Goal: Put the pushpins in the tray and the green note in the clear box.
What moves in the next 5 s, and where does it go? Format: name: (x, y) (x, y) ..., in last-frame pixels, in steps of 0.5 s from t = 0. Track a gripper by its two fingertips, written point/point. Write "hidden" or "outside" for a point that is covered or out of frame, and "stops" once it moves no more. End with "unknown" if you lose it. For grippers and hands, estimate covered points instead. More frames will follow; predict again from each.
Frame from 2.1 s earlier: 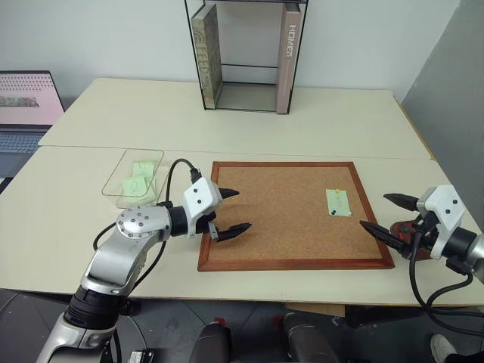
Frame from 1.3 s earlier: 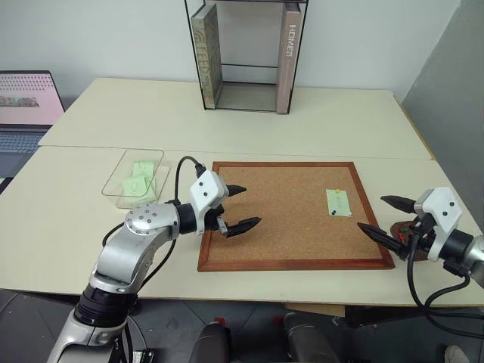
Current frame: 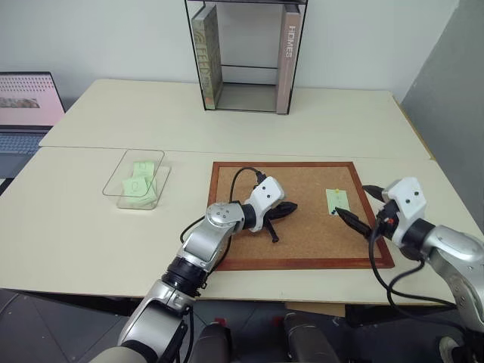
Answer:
yellow pushpin: (337, 191) hidden (337, 191) (337, 188) (355, 179) hidden hidden hidden hidden hidden hidden
right gripper: (361, 187)/(335, 208) (355, 177)/(333, 189) (345, 185)/(334, 190) (338, 185)/(335, 187) (355, 177)/(353, 179) (395, 204)/(392, 206) (401, 221)/(396, 223) (380, 214)/(372, 219) (360, 207)/(347, 214) (351, 207)/(343, 211) (349, 204)/(346, 206)

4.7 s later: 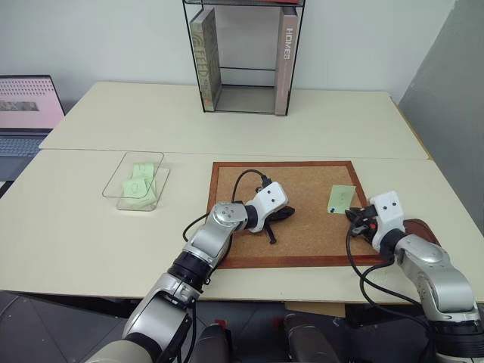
green note: (341, 200) (337, 197) (340, 198) (339, 198) (338, 197) (337, 197) (337, 197) (337, 192) (337, 182) (337, 172) (332, 173)
white pushpin: (348, 212) (348, 204) (394, 206) (402, 223) (411, 239) hidden hidden hidden hidden hidden hidden
blue pushpin: (332, 210) (332, 210) (331, 209) (331, 209) (330, 209) (330, 209) (330, 209) (330, 203) (329, 195) (329, 186) (323, 188)
left gripper: (293, 208)/(295, 210) (293, 208)/(294, 210) (292, 208)/(293, 210) (292, 208)/(293, 210) (291, 208)/(293, 210) (291, 208)/(293, 210) (291, 208)/(293, 210) (291, 208)/(293, 210) (291, 207)/(293, 210) (291, 207)/(293, 209) (295, 190)/(303, 199)
right gripper: (349, 208)/(345, 211) (349, 201)/(346, 203) (396, 203)/(392, 205) (411, 204)/(402, 209) (426, 206)/(411, 213) (382, 202)/(369, 211) (343, 204)/(333, 212) (335, 199)/(326, 205) (333, 191)/(327, 196) (330, 183)/(327, 186) (324, 185)/(321, 188)

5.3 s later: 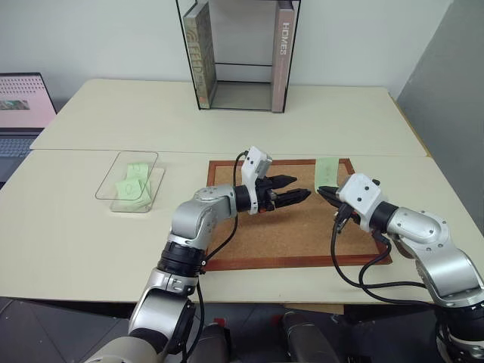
green note: (327, 175) (313, 180) (308, 182) (304, 184) (304, 188) (312, 194) (297, 183) (281, 172) (174, 144) (129, 157) (133, 175)
blue pushpin: (319, 191) hidden hidden (305, 199) (306, 196) hidden hidden (402, 234) (400, 232) hidden hidden
left gripper: (297, 178)/(312, 192) (306, 173)/(325, 186) (310, 179)/(320, 185) (311, 183)/(314, 184) (312, 185)/(315, 187) (321, 191)/(323, 193) (305, 180)/(307, 181) (289, 168)/(291, 169) (182, 136)/(185, 138) (132, 153)/(135, 154) (123, 159)/(140, 160)
right gripper: (320, 188)/(317, 191) (309, 196)/(306, 199) (306, 197)/(303, 201) (305, 196)/(303, 200) (338, 204)/(336, 208) (408, 228)/(402, 232) (395, 207)/(385, 218) (383, 185)/(368, 205) (290, 168)/(283, 192) (267, 173)/(261, 196) (263, 172)/(257, 194)

